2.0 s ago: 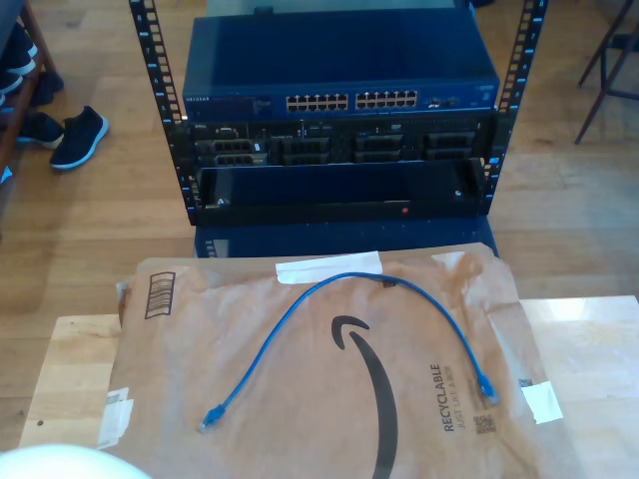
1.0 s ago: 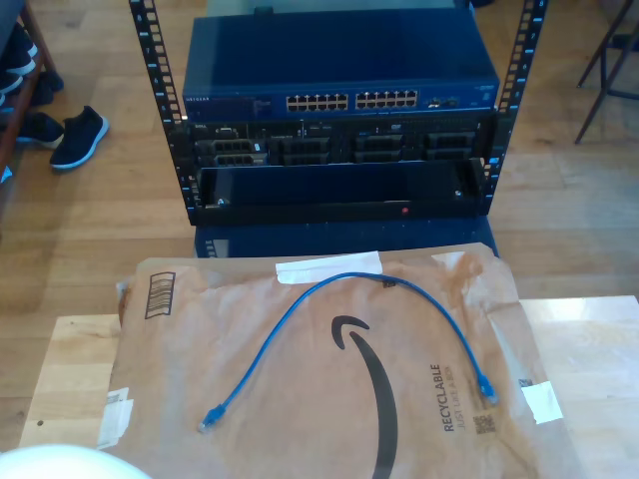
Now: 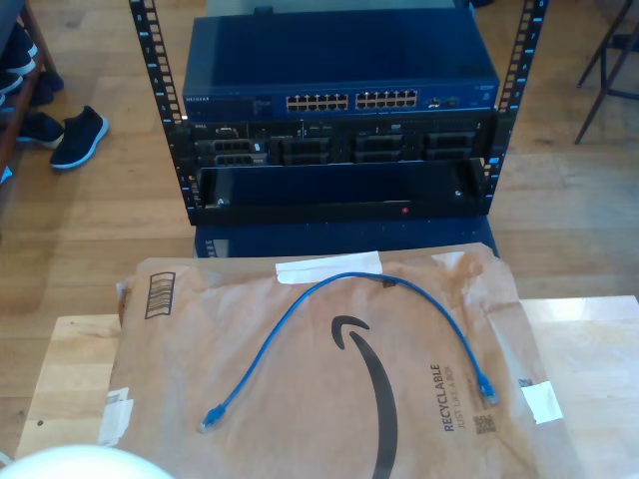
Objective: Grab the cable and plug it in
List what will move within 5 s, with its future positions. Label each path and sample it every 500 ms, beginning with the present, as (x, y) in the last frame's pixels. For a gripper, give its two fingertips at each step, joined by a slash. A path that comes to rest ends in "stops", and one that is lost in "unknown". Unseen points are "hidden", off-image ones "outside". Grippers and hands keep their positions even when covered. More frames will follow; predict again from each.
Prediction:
blue ethernet cable: (347, 334) (347, 334) (347, 334) (347, 334) (347, 334) (347, 334) (360, 343) (425, 341) (414, 302) (419, 297) (421, 294)
robot's left gripper: outside outside outside/(8, 425) (64, 452)/(77, 395) (69, 457)/(81, 401) (70, 457)/(81, 401) (71, 456)/(83, 400) (182, 302)/(191, 250) (268, 166)/(279, 117) (277, 157)/(291, 122) (268, 155)/(278, 131)
robot's right gripper: outside outside (564, 347)/(620, 408) (302, 329)/(337, 384) (232, 360)/(269, 408) (248, 359)/(273, 392) (257, 374)/(264, 383) (353, 280)/(354, 286) (349, 191)/(349, 197) (351, 194)/(351, 199) (358, 184)/(358, 190)

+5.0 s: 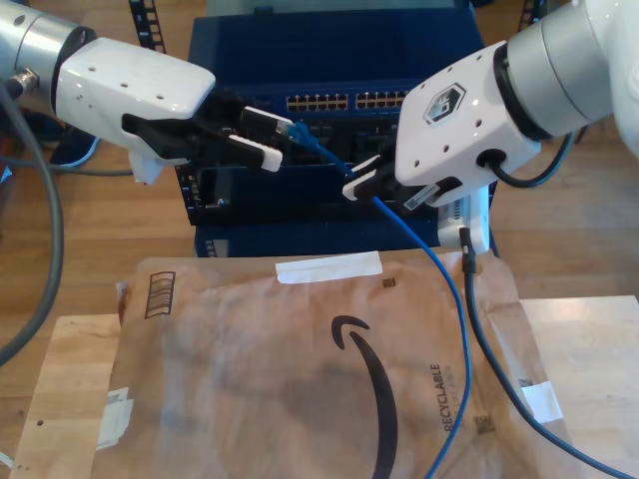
blue ethernet cable: (421, 294) (422, 297) (420, 299) (419, 299) (414, 301) (389, 302) (372, 283) (367, 288) (368, 293) (371, 297) (375, 301)
robot's left gripper: (268, 155)/(278, 131) (272, 153)/(279, 137) (274, 151)/(279, 139) (273, 147)/(276, 139) (273, 145)/(274, 141) (249, 169)/(251, 167) (200, 136)/(205, 137) (189, 146)/(197, 147) (187, 148)/(194, 149) (193, 152)/(201, 153) (194, 158)/(202, 159)
robot's right gripper: (358, 184)/(358, 190) (359, 195)/(358, 201) (358, 195)/(357, 201) (353, 197)/(352, 203) (350, 200)/(349, 205) (380, 86)/(372, 169) (272, 98)/(277, 194) (246, 97)/(250, 190) (221, 125)/(227, 203) (218, 133)/(223, 194) (218, 137)/(222, 187)

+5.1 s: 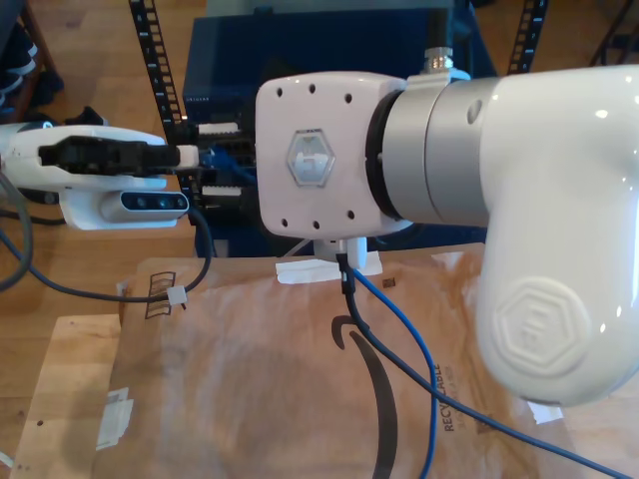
blue ethernet cable: (375, 301) (427, 305) (478, 309) (525, 320) (558, 331) (568, 342) (571, 349) (562, 356) (544, 368) (526, 380) (505, 385)
robot's left gripper: (195, 159)/(203, 161) (190, 160)/(202, 162) (135, 183)/(177, 180) (30, 373)/(69, 345) outside outside outside outside outside stops
robot's right gripper: (219, 137)/(222, 184) (223, 131)/(224, 151) (274, 136)/(274, 151) (446, 90)/(442, 102) (533, 132)/(530, 142) (529, 192)/(529, 201) (543, 197)/(542, 206) (545, 205)/(545, 214) (527, 208)/(527, 216) (453, 232)/(455, 240) (446, 244)/(448, 252)

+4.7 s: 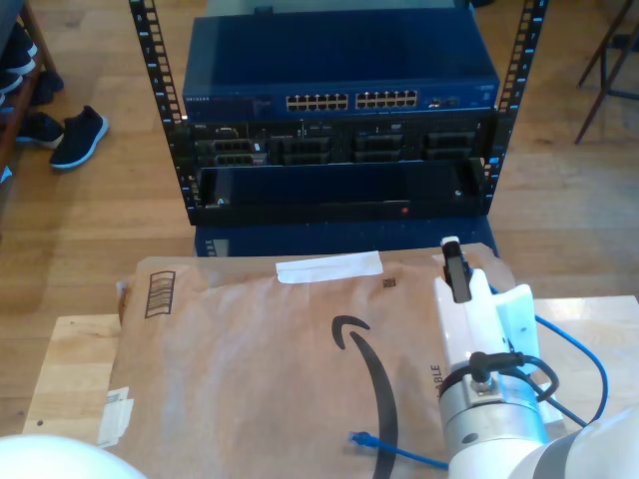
blue ethernet cable: (519, 385) (495, 385) (485, 389) (494, 384) (489, 374) (470, 339) (453, 324) (443, 312) (441, 297) (440, 286) (439, 278)
robot's right gripper: (451, 251)/(454, 259) (434, 243)/(436, 251) (399, 255)/(403, 263) (426, 238)/(427, 246) (418, 207)/(419, 214) (420, 149)/(419, 156) (422, 135)/(420, 143) (398, 127)/(397, 134) (427, 121)/(425, 128) (422, 118)/(421, 124) (419, 108)/(417, 115)

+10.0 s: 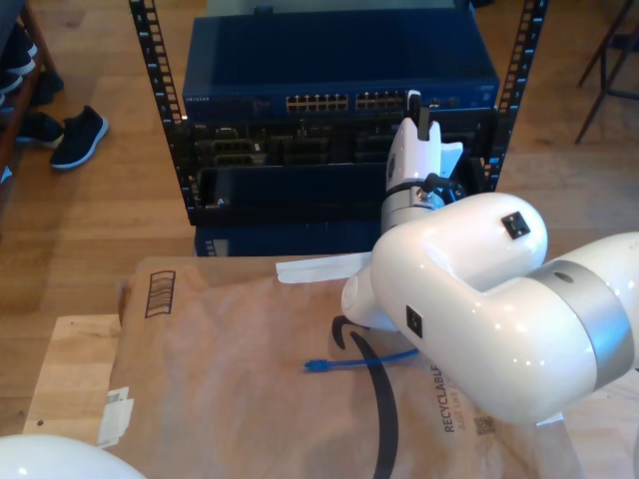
robot's right gripper: (414, 102)/(411, 112) (413, 95)/(411, 101) (418, 99)/(416, 105) (419, 115)/(416, 125) (421, 117)/(417, 127) (422, 115)/(418, 124) (418, 116)/(415, 126) (429, 112)/(425, 122) (429, 113)/(426, 118) (410, 120)/(407, 126) (422, 123)/(419, 128)

